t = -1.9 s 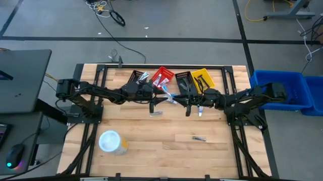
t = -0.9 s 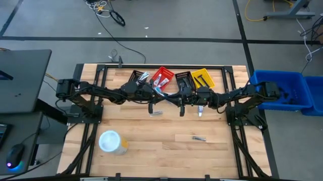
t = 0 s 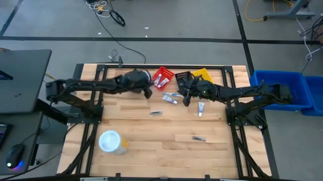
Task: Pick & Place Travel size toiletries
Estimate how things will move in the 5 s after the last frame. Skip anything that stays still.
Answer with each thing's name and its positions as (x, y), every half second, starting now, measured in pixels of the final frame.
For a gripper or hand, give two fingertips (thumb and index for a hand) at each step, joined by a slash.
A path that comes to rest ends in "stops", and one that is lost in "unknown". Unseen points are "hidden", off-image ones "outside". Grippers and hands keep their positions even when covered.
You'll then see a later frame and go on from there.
robot's left gripper: (154, 82)/(155, 83) (138, 75)/(140, 76) (135, 80)/(136, 81) (134, 80)/(137, 82) (137, 76)/(141, 80) (151, 80)/(153, 85) (154, 83)/(155, 87) (154, 82)/(156, 87) (154, 82)/(156, 87) (154, 83)/(156, 87) (157, 91)/(158, 96)
robot's right gripper: (177, 91)/(180, 86) (180, 85)/(183, 81) (180, 85)/(183, 82) (180, 85)/(183, 82) (180, 88)/(182, 84) (179, 99)/(181, 94) (175, 104)/(177, 100) (175, 106)/(176, 101) (174, 104)/(175, 101) stops

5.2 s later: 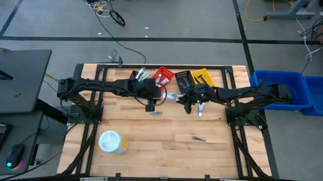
small white toothpaste tube: (173, 98) (170, 102) (170, 102) (169, 100) (166, 95) (159, 84) (160, 82) stops
robot's left gripper: (161, 94)/(161, 99) (165, 97)/(164, 102) (164, 98)/(164, 100) (164, 99)/(164, 99) (159, 95)/(159, 96) (156, 82)/(156, 82) (157, 80)/(157, 80) (157, 80)/(158, 81) (157, 80)/(159, 83) (159, 80)/(160, 84) (161, 92)/(162, 96)
robot's right gripper: (177, 101)/(177, 100) (177, 105)/(177, 104) (177, 105)/(177, 104) (176, 104)/(176, 102) (177, 98)/(178, 94) (180, 97)/(182, 92) (180, 97)/(182, 92) (179, 97)/(182, 91) (179, 97)/(182, 92) (180, 99)/(183, 93) (180, 106)/(181, 100)

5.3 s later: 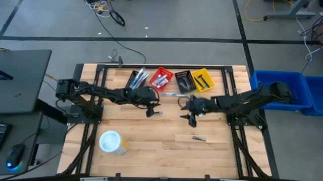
metal nail clipper: (199, 139) (199, 139) (199, 139) hidden hidden hidden hidden (185, 80) stops
robot's left gripper: (160, 101)/(160, 105) (164, 102)/(164, 106) (164, 101)/(165, 105) (162, 101)/(162, 105) (148, 93)/(149, 97) stops
robot's right gripper: (180, 116)/(181, 109) (194, 138)/(194, 132) (197, 142)/(198, 134) (196, 137)/(196, 135) (187, 134)/(188, 132) (181, 92)/(182, 91) (185, 80)/(187, 79) (184, 80)/(188, 77) (175, 80)/(179, 75) (170, 95)/(172, 89) (169, 97)/(170, 91)

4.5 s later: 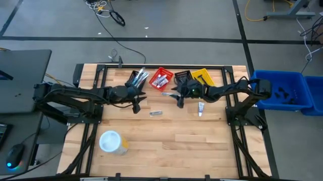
wrapped blue and white toothbrush: (174, 95) (174, 95) (174, 95) (174, 95) (172, 96) (167, 95) (162, 96) (160, 96) (159, 95) (158, 94) (156, 92)
robot's left gripper: (146, 93)/(147, 97) (148, 95)/(148, 99) (140, 89)/(140, 93) (141, 89)/(141, 93) (141, 91)/(141, 95) (142, 97)/(142, 100) (147, 97)/(148, 101) (154, 95)/(155, 101) (157, 94)/(158, 101) (158, 94)/(159, 100) (156, 92)/(157, 93)
robot's right gripper: (170, 95)/(172, 89) (169, 97)/(170, 91) (170, 96)/(172, 91) (171, 98)/(171, 95) (171, 98)/(171, 97) (166, 100)/(166, 99) (157, 94)/(157, 93) (154, 97)/(154, 96) (154, 95)/(154, 95) (151, 96)/(151, 95) (151, 92)/(151, 90)

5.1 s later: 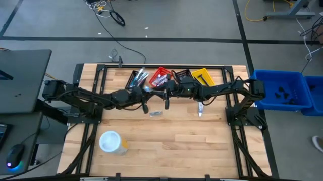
wrapped blue and white toothbrush: (155, 92) (141, 79) (140, 80) (140, 80) (140, 80) hidden hidden hidden hidden hidden (140, 80)
small white toothpaste tube: (201, 109) (201, 109) (201, 109) (201, 109) (201, 109) hidden hidden hidden hidden (189, 106) (176, 101)
blue bin with black parts: (281, 90) (281, 90) (281, 90) (281, 90) (281, 90) (281, 90) (281, 90) (281, 90) (281, 90) (281, 90) (285, 101)
blue plastic bin: (314, 96) (314, 96) (314, 99) (314, 104) (313, 108) hidden hidden (313, 108) stops
human hand: outside outside outside outside outside outside outside outside outside (303, 109)/(300, 105) (312, 115)/(309, 111)
robot's left gripper: (156, 92)/(156, 93) (142, 83)/(143, 83) (135, 80)/(135, 81) (135, 84)/(136, 85) (136, 81)/(139, 84) (144, 78)/(147, 81) (146, 79)/(149, 82) (148, 78)/(151, 81) (148, 78)/(151, 81) (155, 79)/(157, 83) (158, 89)/(160, 93)
robot's right gripper: (151, 91)/(152, 89) (161, 89)/(164, 83) (163, 90)/(165, 85) (163, 90)/(165, 86) (164, 94)/(166, 88) (190, 104)/(195, 100) (197, 117)/(203, 114) (196, 114)/(204, 113) (196, 110)/(201, 110) (194, 109)/(197, 108) (173, 108)/(175, 106)

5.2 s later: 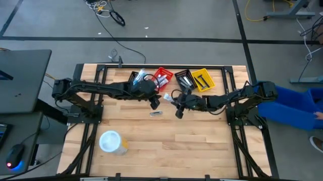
small white toothpaste tube: (170, 99) (168, 95) (167, 94) (166, 93) (161, 84) (161, 80) stops
blue bin with black parts: (287, 106) (295, 123) (308, 129) hidden hidden hidden hidden hidden hidden hidden hidden
human hand: (316, 119)/(314, 114) (312, 135)/(316, 128) outside outside outside outside outside outside outside outside outside
robot's left gripper: (159, 93)/(161, 96) (161, 91)/(164, 94) (162, 91)/(164, 93) (162, 92)/(162, 92) (157, 84)/(157, 84) (153, 74)/(153, 74) (160, 76)/(160, 76) (159, 79)/(161, 80) (151, 79)/(154, 83) (144, 90)/(146, 94) (145, 93)/(146, 98)
robot's right gripper: (171, 103)/(173, 100) (169, 98)/(170, 94) (167, 97)/(169, 93) (167, 97)/(169, 92) (170, 94)/(174, 86) (171, 96)/(175, 87) (171, 99)/(174, 90) (170, 109)/(171, 100) (169, 109)/(171, 102) (162, 115)/(162, 106) (159, 114)/(159, 107)

